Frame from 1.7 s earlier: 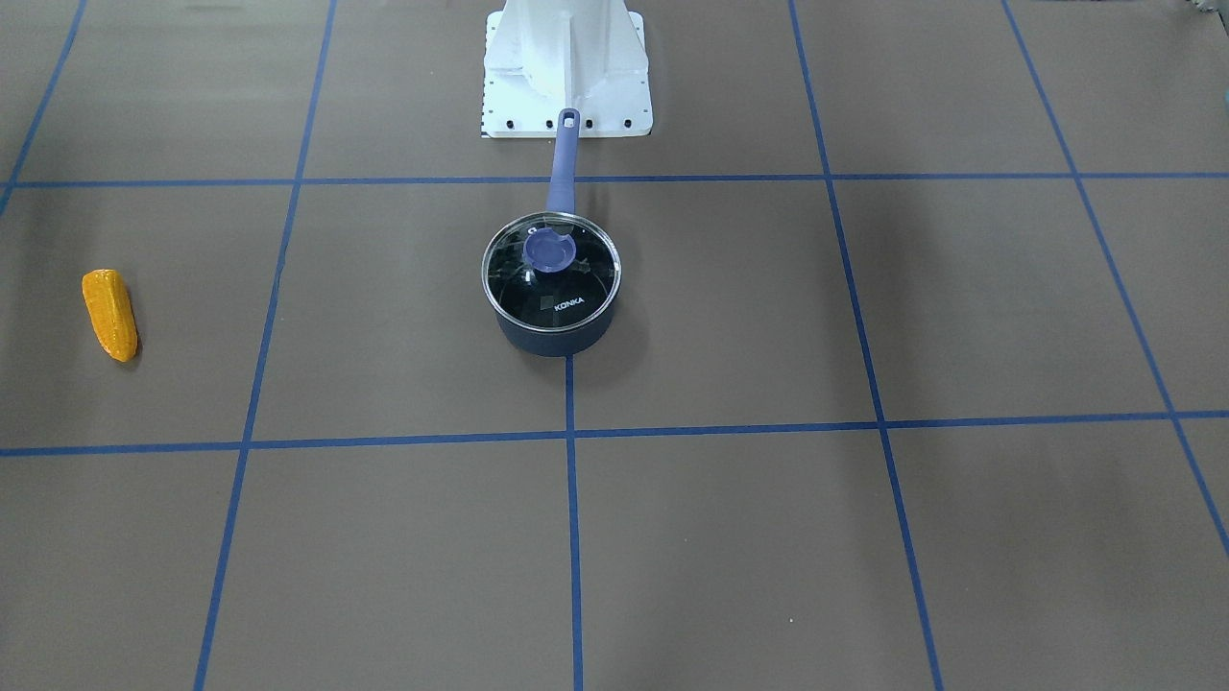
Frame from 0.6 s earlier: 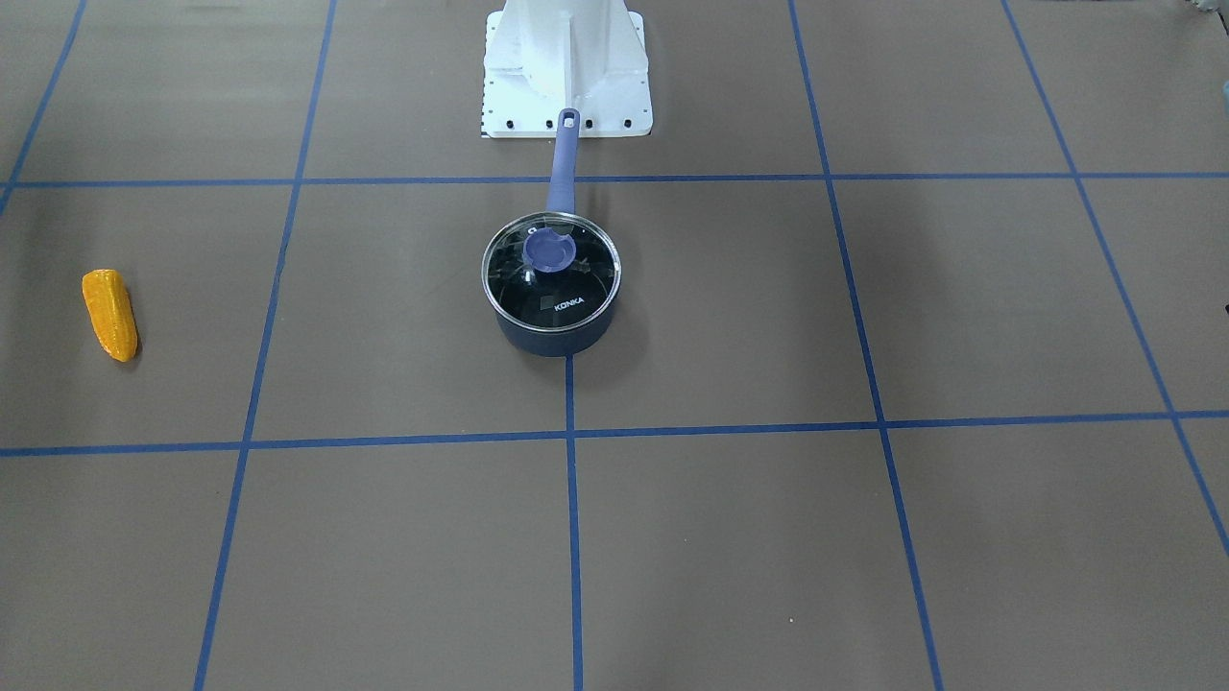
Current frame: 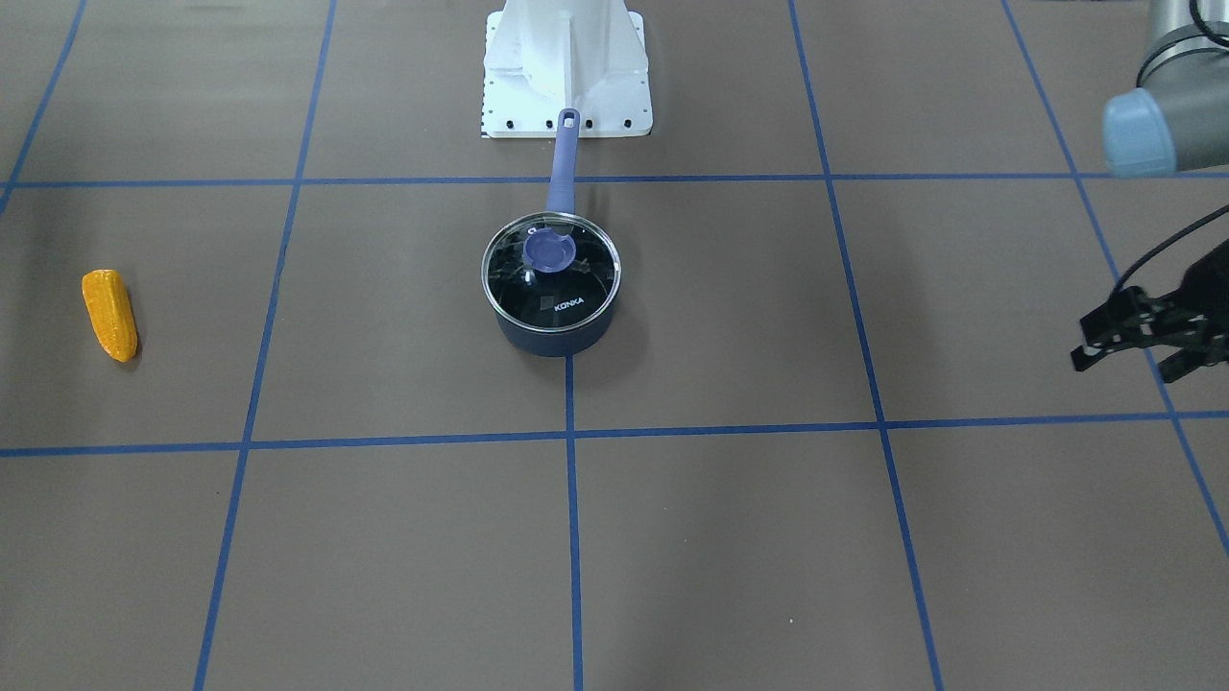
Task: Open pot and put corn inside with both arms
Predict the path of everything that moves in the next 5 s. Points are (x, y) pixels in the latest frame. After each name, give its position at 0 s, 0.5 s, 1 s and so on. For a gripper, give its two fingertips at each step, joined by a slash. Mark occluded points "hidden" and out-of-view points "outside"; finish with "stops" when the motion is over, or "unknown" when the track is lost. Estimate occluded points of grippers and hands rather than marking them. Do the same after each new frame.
robot's left gripper: (1145, 378)/(1063, 366) (911, 362)/(828, 354) (710, 303)/(631, 298) (620, 270)/(544, 261) (594, 261)/(521, 250) (583, 266)/(512, 255) (584, 267)/(514, 257) (580, 269)/(521, 261) (575, 268)/(526, 261) (573, 265)/(522, 257) (584, 268)/(529, 259)
robot's right gripper: outside outside outside outside (43, 305)/outside (55, 313)/outside (58, 312)/outside (61, 311)/outside (62, 310)/outside (70, 309)/outside (98, 300)/(22, 328)

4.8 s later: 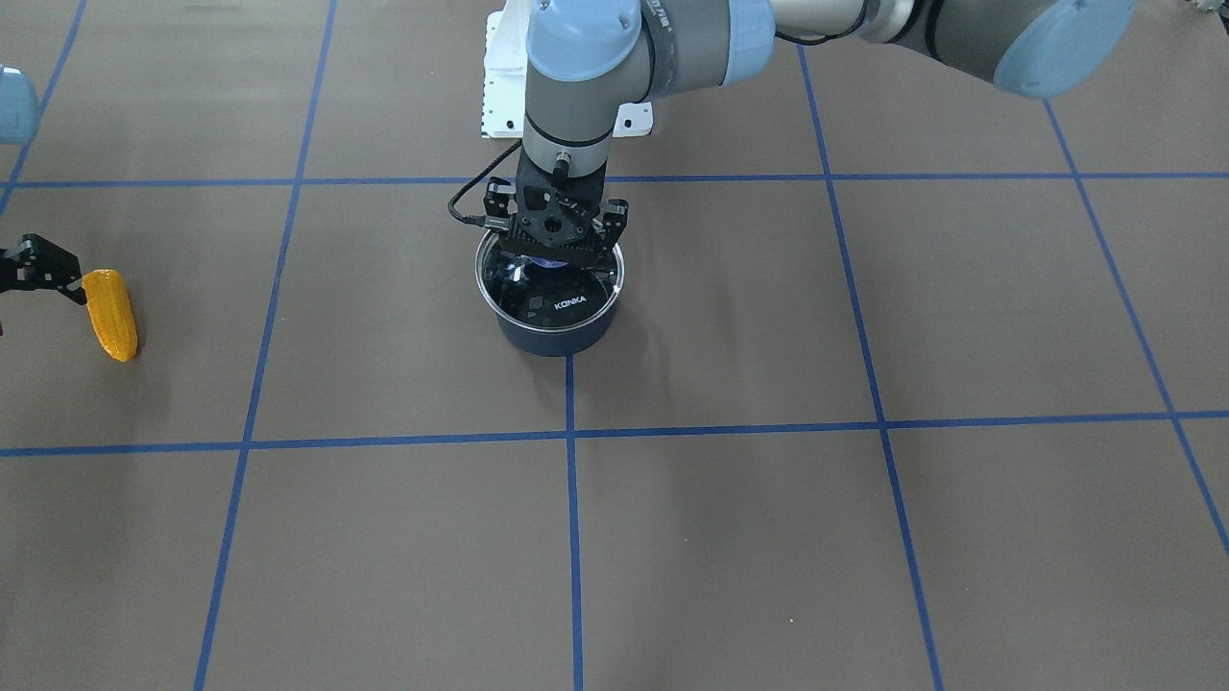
yellow corn cob: (111, 313) (112, 314) (113, 314) (113, 315) (210, 295) (319, 272) (428, 249) (496, 245) (537, 259) (570, 281) (570, 284)
glass lid with blue knob: (549, 273) (561, 278) (573, 284) (584, 289) (643, 307) (708, 326) (772, 345) (817, 357) (841, 361) (856, 361) (899, 359)
robot's left gripper: (576, 265)/(523, 256) (600, 275)/(544, 266) (613, 277)/(556, 268) (618, 280)/(561, 271) (637, 289)/(579, 281) (716, 310)/(658, 299) (806, 338)/(749, 324) (867, 356)/(811, 340) (878, 358)/(823, 342) (889, 359)/(834, 343) (947, 362)/(895, 345)
robot's right gripper: (82, 302)/(4, 331) (126, 302)/(52, 329) (145, 303)/(79, 330) (131, 309)/(103, 321) (158, 313)/(130, 326) (255, 295)/(227, 309) (440, 237)/(414, 252) (526, 233)/(503, 249) (548, 239)/(525, 256) (564, 228)/(523, 258) (562, 229)/(502, 272)

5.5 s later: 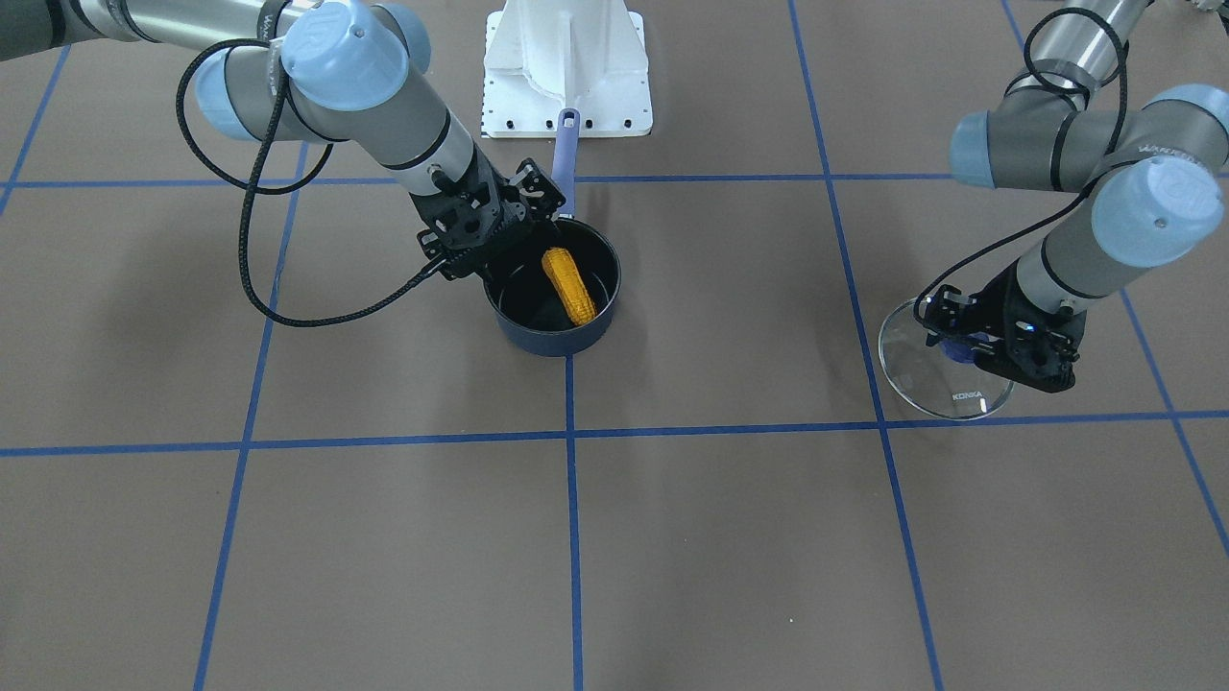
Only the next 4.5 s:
robot's left gripper: (983, 359)/(934, 343) (987, 366)/(940, 350) (983, 365)/(936, 349) (988, 367)/(934, 348) (1001, 371)/(935, 348) (1111, 389)/(1035, 371) outside/(1169, 342) outside/(1187, 304) stops
robot's right gripper: (555, 237)/(493, 279) (552, 239)/(490, 281) (550, 240)/(488, 282) (548, 242)/(486, 284) (540, 251)/(478, 292) (493, 282)/(424, 320) (463, 300)/(391, 337) (389, 342)/(307, 372) (96, 412)/outside outside

